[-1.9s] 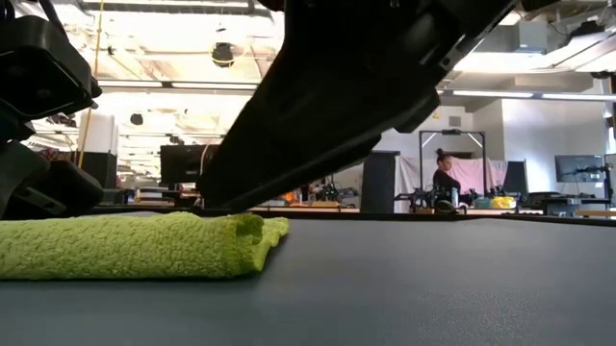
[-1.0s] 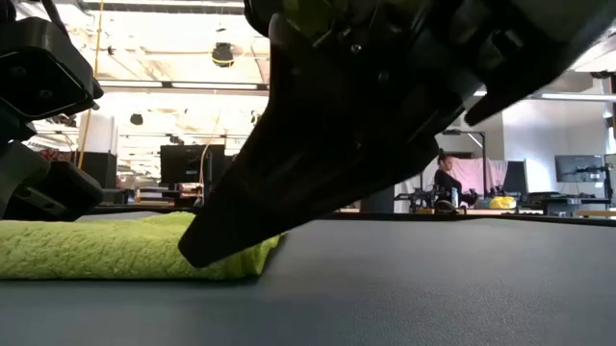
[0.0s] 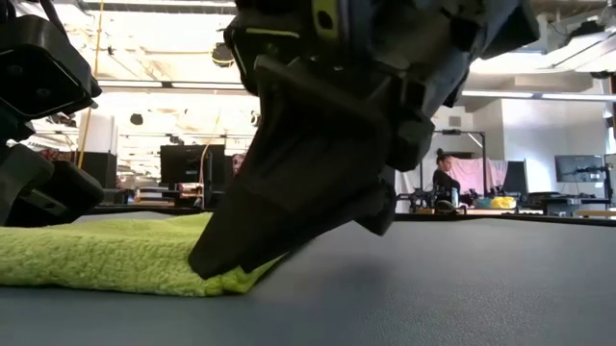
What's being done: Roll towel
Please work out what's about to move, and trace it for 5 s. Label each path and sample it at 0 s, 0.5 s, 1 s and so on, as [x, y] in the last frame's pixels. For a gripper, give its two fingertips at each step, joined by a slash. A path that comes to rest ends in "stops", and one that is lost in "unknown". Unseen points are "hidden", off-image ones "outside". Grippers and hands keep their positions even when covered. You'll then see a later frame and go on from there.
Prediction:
green towel: [137, 251] [145, 256] [149, 259] [150, 257] [150, 256] [150, 256] [150, 256] [165, 254] [190, 252] [200, 251] [204, 252]
left gripper: [0, 240]/[0, 235] [0, 156]/[0, 142] [0, 125]/[0, 107] [0, 173]/[0, 158] [0, 198]/[5, 185] [0, 222]/[7, 210] [0, 240]/[2, 223] [12, 236]/[19, 223] [32, 227]/[51, 222] [33, 222]/[58, 222] [9, 214]/[33, 236]
right gripper: [197, 271]/[244, 266] [194, 277]/[249, 275] [190, 279]/[250, 279] [188, 274]/[244, 276] [187, 272]/[242, 275] [187, 272]/[242, 275] [187, 272]/[242, 275] [186, 270]/[240, 274] [182, 267]/[236, 273] [186, 264]/[237, 272] [197, 270]/[249, 277]

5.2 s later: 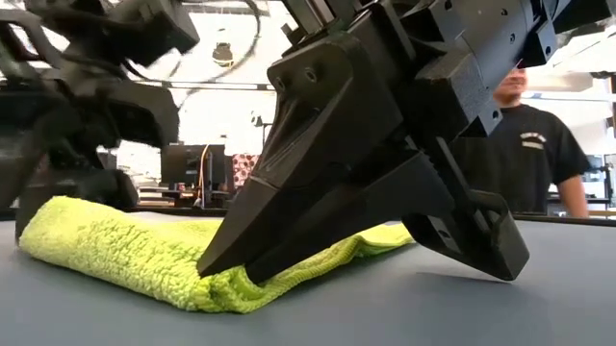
green towel: [206, 253] [206, 253] [206, 255] [211, 252] [219, 245] [208, 255] [200, 249] [200, 250] [200, 252] [200, 251] [199, 245]
left gripper: [0, 211]/[23, 242] [0, 194]/[44, 204] [0, 210]/[62, 208] [6, 237]/[77, 229] [16, 255]/[90, 242] [23, 255]/[60, 245] [19, 251]/[46, 245] [21, 246]/[47, 242] [22, 241]/[48, 238] [24, 238]/[49, 236] [26, 236]/[50, 235]
right gripper: [201, 273]/[254, 280] [203, 274]/[255, 280] [203, 274]/[256, 281] [200, 242]/[251, 262] [194, 188]/[243, 231] [202, 0]/[204, 17] [171, 83]/[183, 91] [155, 141]/[183, 148] [139, 200]/[183, 204] [181, 217]/[222, 220] [308, 172]/[320, 175]

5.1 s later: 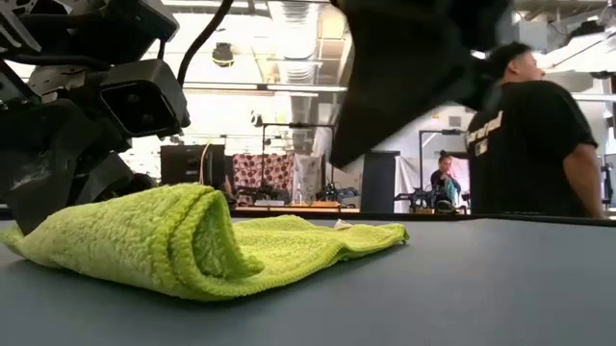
green towel: [198, 244] [196, 242] [193, 240] [191, 238] [199, 236] [208, 234] [212, 233] [212, 233] [210, 236] [187, 244] [184, 246]
left gripper: [27, 235]/[50, 235] [25, 237]/[48, 235] [23, 239]/[46, 236] [21, 240]/[44, 236] [49, 240]/[68, 235] [77, 239]/[91, 234] [88, 239]/[100, 234] [87, 238]/[100, 234] [87, 238]/[100, 234] [73, 238]/[89, 234] [58, 235]/[76, 232]
right gripper: [333, 163]/[340, 166] [343, 188]/[354, 191] [354, 213]/[369, 215] [364, 238]/[383, 239] [341, 203]/[356, 206] [317, 168]/[329, 174] [291, 148]/[308, 162] [264, 139]/[291, 164] [260, 204]/[273, 211] [238, 269]/[264, 259] [239, 263]/[288, 258]

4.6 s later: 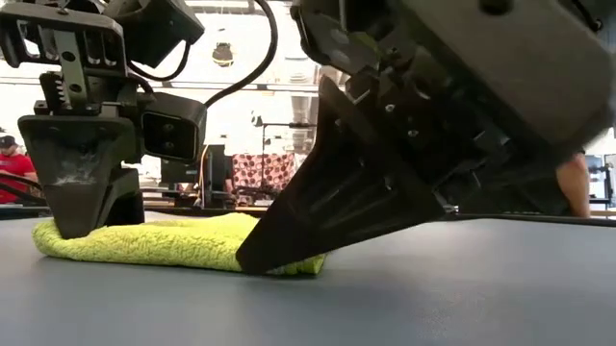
green towel: [187, 244] [183, 247] [183, 248] [183, 250] [185, 252] [191, 252] [196, 252] [206, 248] [211, 248] [209, 248] [209, 237]
left gripper: [72, 238]/[89, 234] [54, 234]/[73, 232] [37, 229]/[65, 229] [48, 187]/[69, 209] [0, 115]/[34, 120] [17, 185]/[54, 180] [34, 256]/[75, 240] [65, 236]/[93, 230] [82, 229]/[102, 227] [83, 236]/[103, 231] [89, 235]/[108, 231]
right gripper: [243, 267]/[266, 259] [239, 262]/[294, 258] [224, 251]/[290, 246] [215, 242]/[291, 237] [223, 248]/[300, 240] [223, 247]/[299, 240] [223, 246]/[298, 240] [224, 242]/[291, 240] [226, 242]/[285, 246] [252, 247]/[301, 258] [314, 266]/[346, 285]

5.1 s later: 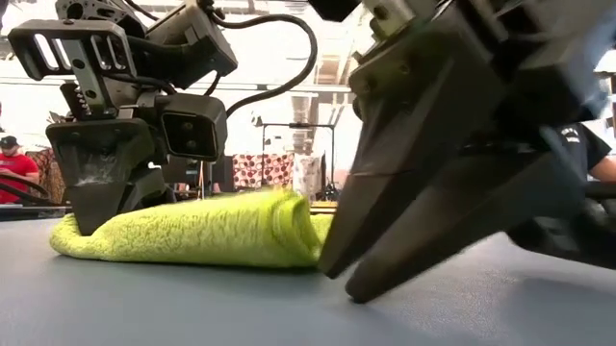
green towel: [210, 234] [218, 234] [218, 234] [218, 234] [218, 234] [218, 234] [218, 237] [214, 241] [210, 242] [225, 237] [225, 237]
left gripper: [89, 235]/[108, 231] [90, 235]/[109, 230] [93, 233]/[111, 229] [96, 233]/[113, 229] [96, 233]/[113, 229] [96, 233]/[113, 229] [96, 233]/[113, 229] [87, 229]/[107, 229] [71, 218]/[100, 226] [67, 178]/[101, 204] [74, 180]/[128, 189]
right gripper: [326, 274]/[354, 296] [325, 77]/[350, 112] [255, 48]/[283, 104] [262, 136]/[283, 167] [250, 129]/[264, 158] [157, 172]/[171, 193] [198, 215]/[218, 214] [232, 238]/[263, 230] [251, 253]/[291, 243] [265, 256]/[310, 248] [264, 255]/[310, 248]

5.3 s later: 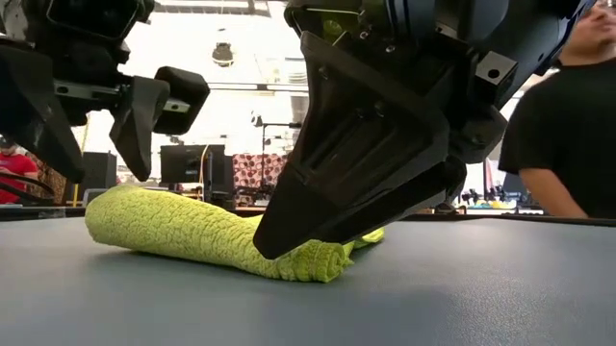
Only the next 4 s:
green towel: [225, 237] [225, 237] [225, 233] [224, 238] [223, 242] [221, 244] [212, 244] [183, 245] [155, 245]
left gripper: [79, 182]/[143, 181] [61, 248]/[131, 222] [70, 205]/[128, 200] [69, 197]/[144, 192] [63, 239]/[141, 221] [74, 255]/[128, 233] [85, 252]/[107, 237] [46, 241]/[63, 232] [8, 231]/[18, 227]
right gripper: [264, 254]/[310, 248] [264, 254]/[310, 248] [263, 254]/[310, 248] [263, 254]/[310, 248] [262, 254]/[309, 248] [266, 256]/[311, 249] [270, 260]/[312, 250] [251, 251]/[291, 249] [231, 242]/[270, 248]

